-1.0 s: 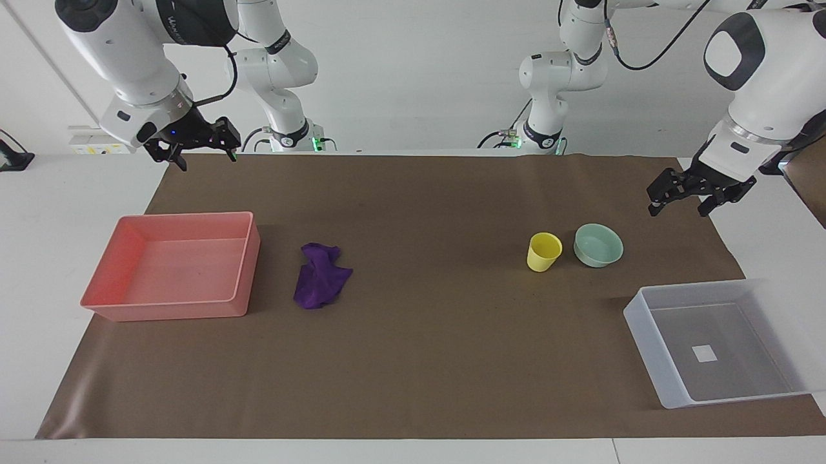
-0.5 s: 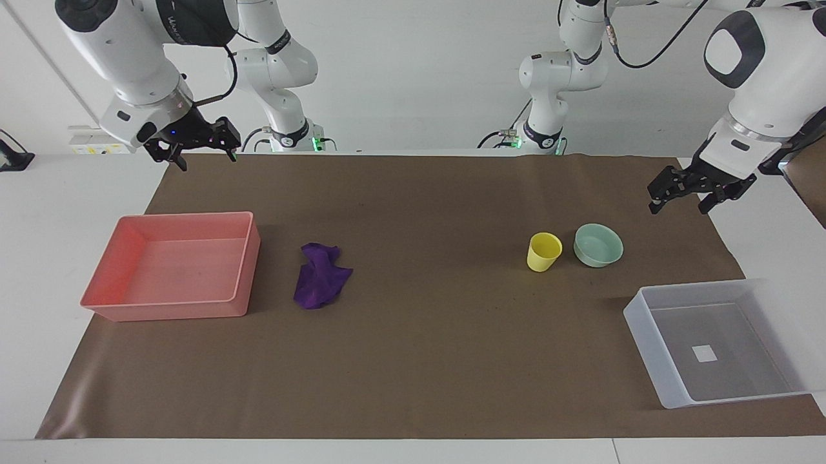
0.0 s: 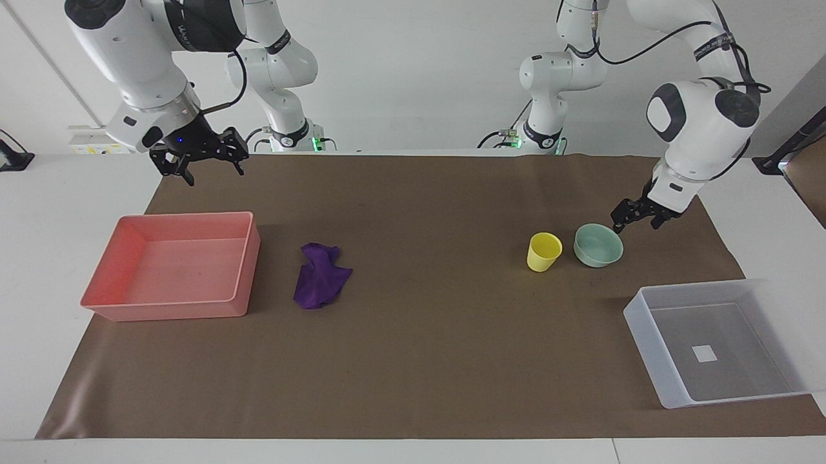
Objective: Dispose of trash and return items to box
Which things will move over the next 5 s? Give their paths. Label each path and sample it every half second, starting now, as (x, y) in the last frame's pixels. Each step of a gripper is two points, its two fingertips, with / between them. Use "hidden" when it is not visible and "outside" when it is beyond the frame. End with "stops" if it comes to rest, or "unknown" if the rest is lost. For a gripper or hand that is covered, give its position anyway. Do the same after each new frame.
purple cloth: (321, 276) (321, 276) (321, 277) (321, 281) (304, 274) (238, 244) (192, 242) (202, 255) (206, 262) stops
green bowl: (598, 245) (597, 245) (609, 245) (646, 246) (695, 286) (709, 352) stops
robot's left gripper: (618, 232)/(652, 228) (605, 252)/(634, 247) (613, 255)/(616, 254) (644, 230)/(645, 230) (728, 285)/(729, 284) (718, 345)/(719, 345) (727, 347)/(737, 340) (711, 268)/(740, 255) (579, 230)/(613, 227) (548, 244)/(575, 240) (560, 252)/(560, 252)
robot's right gripper: (197, 183)/(242, 174) (265, 238)/(305, 228) (292, 270)/(327, 260) (312, 276)/(326, 272) (309, 263)/(313, 262) (230, 230)/(234, 230) (179, 231)/(183, 231) (186, 241)/(193, 241) (166, 237)/(206, 233) (196, 224)/(240, 219) (194, 195)/(240, 191)

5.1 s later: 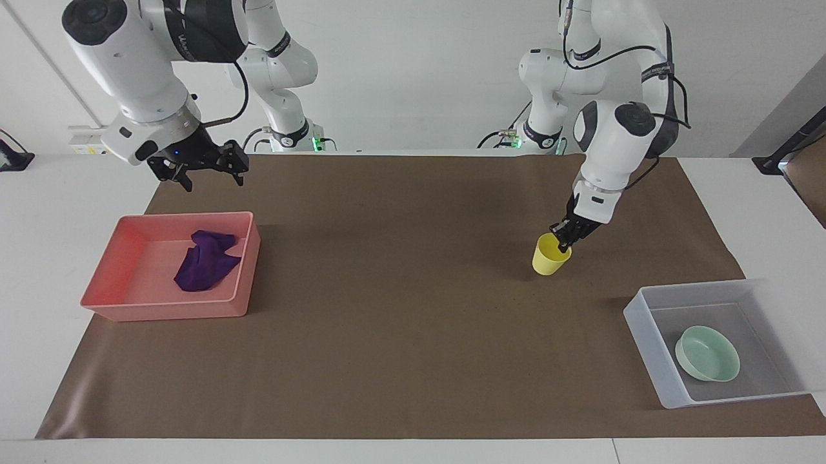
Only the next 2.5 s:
yellow cup: (551, 254) (668, 247) (731, 325) (717, 338) stops
robot's left gripper: (562, 252)/(562, 252) (689, 244)/(690, 243) (743, 320)/(744, 319) (730, 332)/(731, 331) (718, 338)/(741, 323) (662, 234)/(697, 227)

